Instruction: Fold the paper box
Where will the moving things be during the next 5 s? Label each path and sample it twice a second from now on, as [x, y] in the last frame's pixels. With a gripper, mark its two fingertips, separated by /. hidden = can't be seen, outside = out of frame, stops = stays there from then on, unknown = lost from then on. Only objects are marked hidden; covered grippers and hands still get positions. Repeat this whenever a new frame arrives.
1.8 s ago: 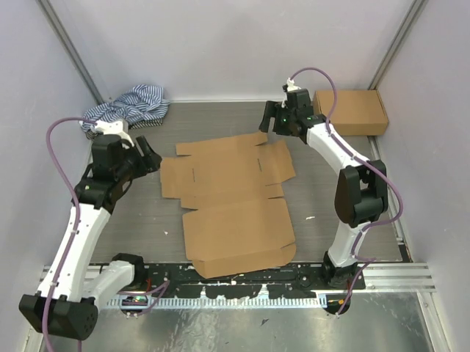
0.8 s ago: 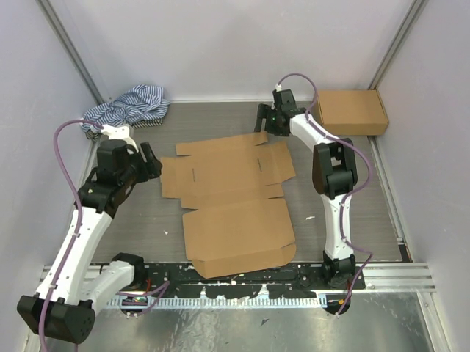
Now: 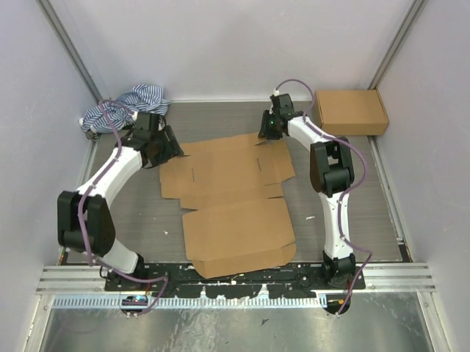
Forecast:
brown cardboard box blank: [232, 202] [232, 215] [235, 222] [239, 223] [241, 220] [242, 219] [242, 218] [244, 214] [245, 210] stops
robot's left gripper: [167, 160]/[182, 153] [176, 145]/[189, 138] [185, 152]/[197, 147] [192, 161]/[203, 159] [201, 156]/[203, 156] [211, 148]/[216, 148] [214, 153]/[219, 152] [218, 152]/[223, 151] [215, 141]/[220, 140] [199, 145]/[207, 142] [191, 195]/[201, 192]
robot's right gripper: [259, 137]/[265, 138] [266, 146]/[267, 146] [276, 156]/[277, 156] [277, 153]/[278, 153] [277, 148]/[278, 149] [269, 148]/[274, 148] [257, 150]/[266, 150] [254, 150]/[263, 150] [252, 142]/[260, 142] [264, 134]/[282, 137] [279, 184]/[298, 188]

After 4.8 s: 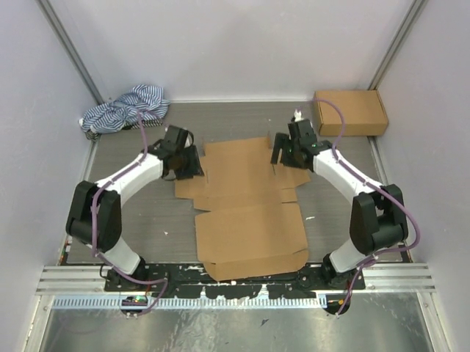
brown cardboard box blank: [246, 209] [246, 209] [246, 209] [242, 206] [239, 199] [235, 199] [233, 200] [234, 201] [235, 200] [237, 199] [239, 199]
robot's left gripper: [193, 176]/[203, 173] [192, 194]/[203, 191] [199, 204]/[206, 202] [202, 198]/[202, 198] [200, 188]/[200, 188] [195, 193]/[195, 193] [193, 197]/[193, 197] [196, 195]/[196, 195] [198, 193]/[198, 193] stops
robot's right gripper: [273, 160]/[292, 164] [280, 188]/[303, 193] [285, 192]/[308, 199] [280, 191]/[303, 198] [273, 191]/[293, 197] [270, 184]/[288, 188] [260, 183]/[279, 184] [264, 187]/[284, 188] [274, 196]/[295, 198] [269, 195]/[288, 196] [275, 195]/[287, 196]

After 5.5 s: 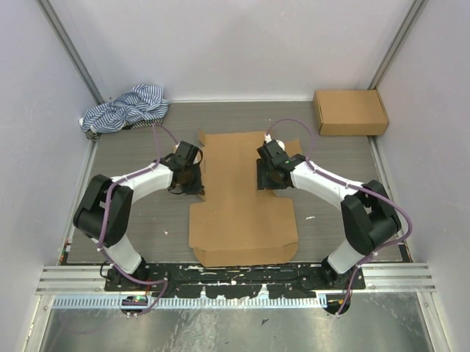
robot's left gripper: [203, 193]/[203, 193] [207, 191]/[207, 191] [209, 194]/[214, 193] [208, 193]/[214, 192] [210, 186]/[216, 185] [219, 189]/[224, 188] [214, 185]/[220, 184] [202, 166]/[210, 165] [179, 161]/[199, 158] [177, 172]/[196, 170] [178, 172]/[197, 170]
robot's right gripper: [261, 187]/[273, 187] [253, 190]/[266, 189] [252, 189]/[265, 188] [253, 188]/[265, 188] [253, 188]/[265, 188] [253, 188]/[266, 188] [253, 182]/[266, 181] [260, 153]/[274, 152] [275, 110]/[290, 112] [269, 124]/[282, 126] [269, 129]/[277, 130]

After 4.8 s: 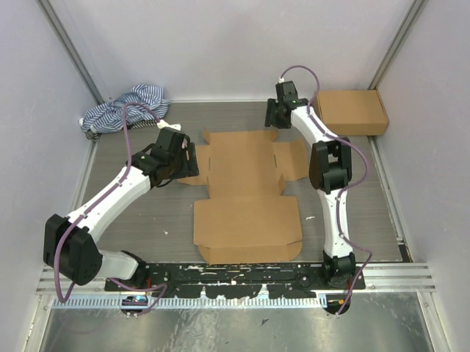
brown cardboard box blank: [245, 197] [245, 197] [244, 192] [238, 215] [241, 219] [240, 220] [240, 221] [238, 224] [238, 220] [241, 209] [245, 184]
robot's left gripper: [178, 172]/[197, 170] [179, 172]/[196, 170] [192, 139]/[211, 138] [204, 108]/[222, 112] [229, 123]/[239, 134] [230, 144]/[234, 152] [233, 155]/[234, 158] [231, 159]/[231, 159] [227, 162]/[227, 162] [228, 149]/[228, 149] [236, 144]/[236, 144]
robot's right gripper: [267, 126]/[279, 127] [273, 130]/[273, 130] [277, 122]/[277, 122] [278, 143]/[278, 143] [281, 146]/[281, 146] [280, 149]/[280, 149] [280, 151]/[280, 151] [283, 152]/[290, 152] [312, 135]/[318, 137] [294, 148]/[297, 149] [282, 147]/[285, 147]

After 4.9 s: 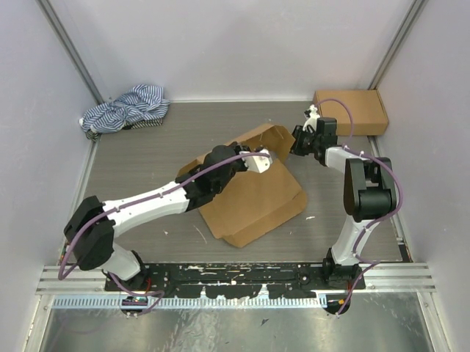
brown cardboard box blank: [245, 184] [248, 182] [249, 182] [249, 183] [249, 184] [249, 184] [250, 184] [252, 188] [250, 196] [247, 203] [247, 211]
robot's left gripper: [236, 143]/[236, 143] [229, 146]/[229, 146] [226, 144]/[226, 144] [228, 144]/[228, 144] [228, 144]/[228, 144] [228, 144]/[228, 144] [228, 145]/[228, 145] [228, 140]/[231, 145] [207, 136]/[226, 149] [153, 156]/[172, 151] [167, 174]/[183, 172]
robot's right gripper: [281, 147]/[284, 148] [279, 137]/[284, 137] [272, 135]/[275, 134] [268, 145]/[271, 142] [265, 141]/[270, 136] [257, 141]/[261, 135] [248, 144]/[253, 138] [256, 141]/[257, 141] [268, 146]/[269, 146] [284, 166]/[285, 166] [287, 177]/[287, 177]

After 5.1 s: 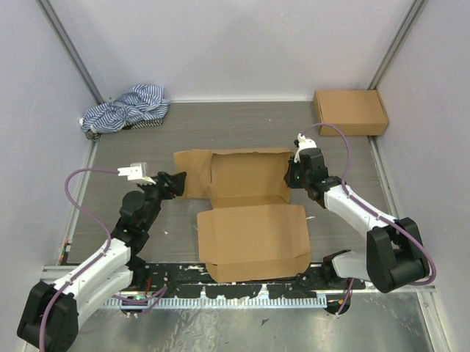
brown cardboard box blank: [248, 212] [247, 215] [248, 213] [251, 216] [250, 215] [252, 187] [257, 184] [257, 190] [253, 197] [246, 198] [243, 203]
robot's left gripper: [167, 173]/[184, 171] [179, 176]/[187, 176] [191, 174]/[192, 174] [205, 179]/[216, 183] [198, 175]/[210, 180] [165, 164]/[180, 165] [177, 148]/[190, 150] [198, 139]/[204, 143] [218, 156]/[224, 163] [207, 156]/[219, 161] [191, 160]/[206, 163]
robot's right gripper: [286, 178]/[287, 178] [285, 180]/[285, 180] [285, 178]/[286, 178] [285, 179]/[286, 179] [285, 179]/[286, 179] [292, 167]/[292, 167] [284, 156]/[284, 156] [281, 157]/[282, 157] [279, 161]/[279, 161] [281, 161]/[282, 161] [282, 167]/[283, 167]

